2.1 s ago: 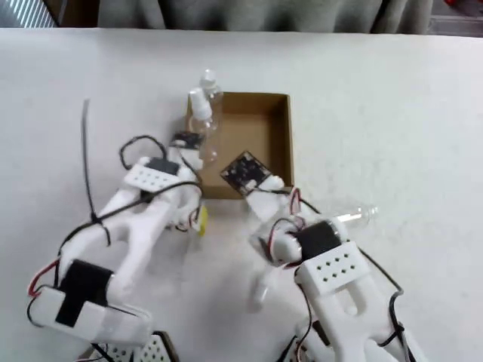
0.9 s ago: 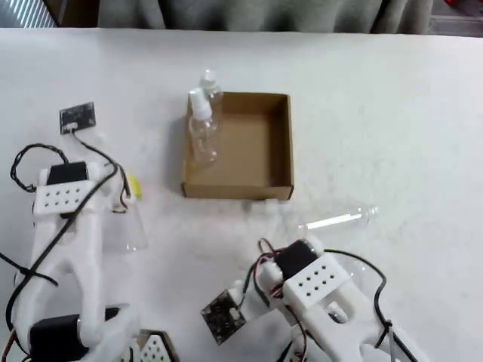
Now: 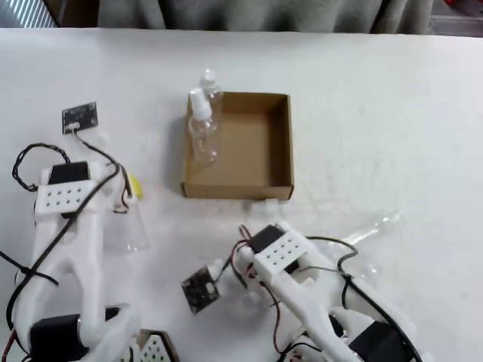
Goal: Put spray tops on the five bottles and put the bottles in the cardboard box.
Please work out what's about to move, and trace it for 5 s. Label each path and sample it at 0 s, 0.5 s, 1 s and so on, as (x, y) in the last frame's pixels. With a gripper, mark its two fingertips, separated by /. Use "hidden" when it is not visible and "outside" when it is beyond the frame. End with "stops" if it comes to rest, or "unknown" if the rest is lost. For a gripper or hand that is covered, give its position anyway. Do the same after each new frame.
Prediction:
clear plastic bottle: (131, 219) (132, 220) (134, 203) (138, 184) (168, 206) (184, 218) (186, 219) (189, 220) (191, 221) (189, 224) (195, 225)
white spray top: (254, 297) hidden hidden (291, 148) (335, 166) (252, 160) (212, 152) (208, 158) (199, 167) (183, 175) (200, 189)
left gripper: (107, 198)/(140, 198) (111, 196)/(145, 196) (119, 187)/(157, 188) (126, 176)/(169, 177) (156, 186)/(204, 203) (174, 195)/(217, 220) (178, 195)/(219, 225) (181, 197)/(220, 227) (183, 198)/(221, 228) (178, 201)/(218, 232) (181, 200)/(224, 223)
right gripper: (262, 293)/(253, 283) (246, 248)/(253, 235) (258, 196)/(274, 185) (277, 143)/(302, 136) (310, 164)/(336, 142) (227, 165)/(257, 135) (190, 156)/(222, 128) (187, 162)/(219, 135) (180, 170)/(209, 146) (166, 179)/(189, 158) (176, 189)/(208, 157)

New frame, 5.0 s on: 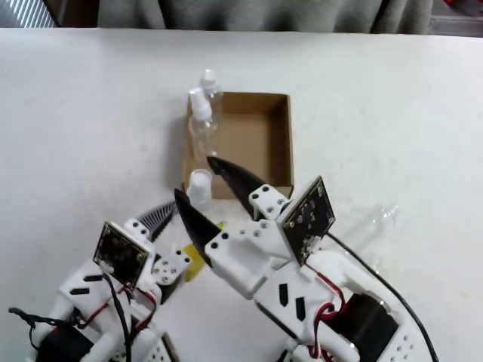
clear plastic bottle: (195, 225) (183, 217) (177, 209) (170, 202) (163, 194) (161, 196) (160, 198) (174, 192) (183, 171) (189, 161) (196, 151)
white spray top: (200, 189) (186, 179) (174, 172) (163, 165) (151, 158) (146, 171) (141, 183) (158, 177) (170, 152) (178, 140) (186, 128)
left gripper: (181, 200)/(224, 223) (168, 193)/(213, 213) (160, 186)/(207, 203) (152, 179)/(202, 193) (143, 172)/(196, 183) (137, 179)/(195, 187) (130, 186)/(193, 192) (147, 179)/(206, 188) (158, 155)/(213, 159) (167, 145)/(217, 149) (176, 136)/(220, 139)
right gripper: (176, 189)/(208, 157) (223, 189)/(229, 183) (203, 213)/(209, 205) (183, 237)/(189, 226) (163, 261)/(169, 247) (161, 256)/(171, 242) (160, 252)/(172, 237) (181, 247)/(186, 237) (253, 215)/(260, 212) (258, 213)/(265, 210) (262, 211)/(270, 209)

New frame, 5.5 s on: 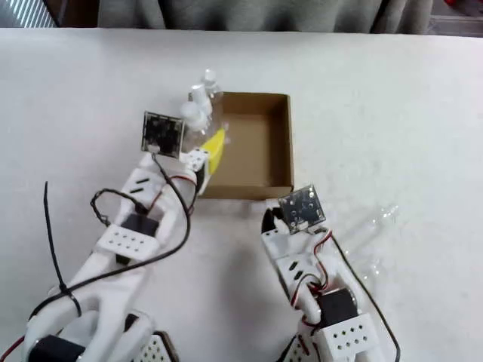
clear plastic bottle: (202, 140) (203, 148) (203, 155) (204, 158) (205, 163) stops
white spray top: (194, 117) (196, 122) (199, 128) (200, 131) (204, 137) (200, 134) (201, 135) (202, 137) stops
left gripper: (185, 127)/(224, 128) (186, 133)/(225, 135) (187, 140)/(225, 142) (189, 143)/(225, 147) (189, 145)/(230, 156) (185, 144)/(228, 155) (183, 143)/(240, 162) (173, 143)/(232, 159) (158, 176)/(219, 199) (154, 195)/(174, 202) (167, 205)/(177, 209)
right gripper: (267, 210)/(275, 207) (267, 210)/(275, 207) (267, 210)/(275, 207) (267, 210)/(275, 207) (267, 210)/(275, 207) (267, 210)/(275, 207) (267, 210)/(275, 207) (267, 210)/(275, 207) (268, 209)/(276, 207) (283, 210)/(290, 208) (324, 207)/(332, 205)

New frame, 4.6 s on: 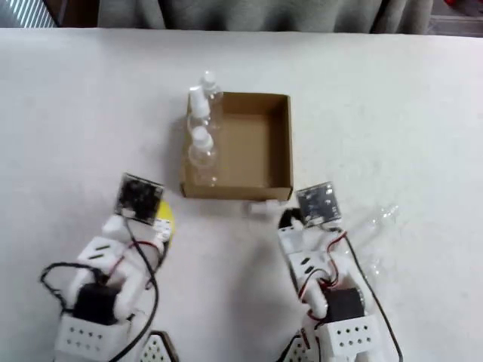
left gripper: (153, 198)/(164, 201) (170, 207)/(180, 211) (179, 214)/(189, 219) (158, 215)/(169, 219) (138, 217)/(149, 219) (125, 217)/(136, 218) stops
right gripper: (286, 210)/(294, 208) (333, 206)/(342, 204) (365, 204)/(374, 201) (334, 213)/(343, 205) (304, 222)/(311, 209) (279, 229)/(284, 209) (270, 227)/(273, 204) (269, 218)/(270, 200) (265, 214)/(267, 201) (235, 222)/(242, 211) (184, 232)/(193, 222)

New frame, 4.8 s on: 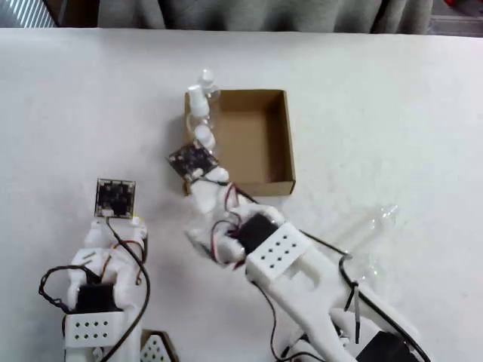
right gripper: (198, 234)/(207, 225) (162, 228)/(174, 219) (179, 232)/(196, 215) (272, 253)/(288, 238) (306, 260)/(323, 245) (307, 277)/(320, 261) (310, 275)/(321, 263) (301, 256)/(310, 248) (272, 238)/(278, 228) (283, 253)/(288, 243) (303, 260)/(308, 250)

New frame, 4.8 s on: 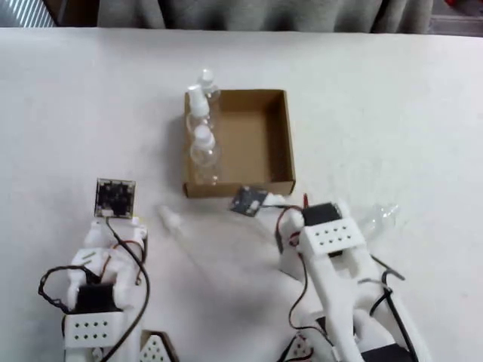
white spray top: hidden (302, 254) (297, 246) (292, 237) hidden hidden hidden (208, 241) stops
left gripper: (125, 216)/(136, 217) (125, 216)/(136, 217) (119, 215)/(130, 216) (113, 214)/(124, 215) (85, 208)/(96, 207) (46, 200)/(57, 198) (38, 193)/(49, 191) (84, 191)/(95, 192) (144, 203)/(155, 206) (147, 211)/(157, 214) (149, 213)/(158, 216)
right gripper: (303, 260)/(308, 250) (303, 260)/(308, 250) (300, 252)/(304, 241) (296, 244)/(300, 233) (273, 249)/(274, 238) (240, 250)/(235, 240) (232, 242)/(228, 227) (296, 236)/(301, 220) (355, 242)/(375, 237) (357, 228)/(381, 235) (356, 220)/(382, 239)

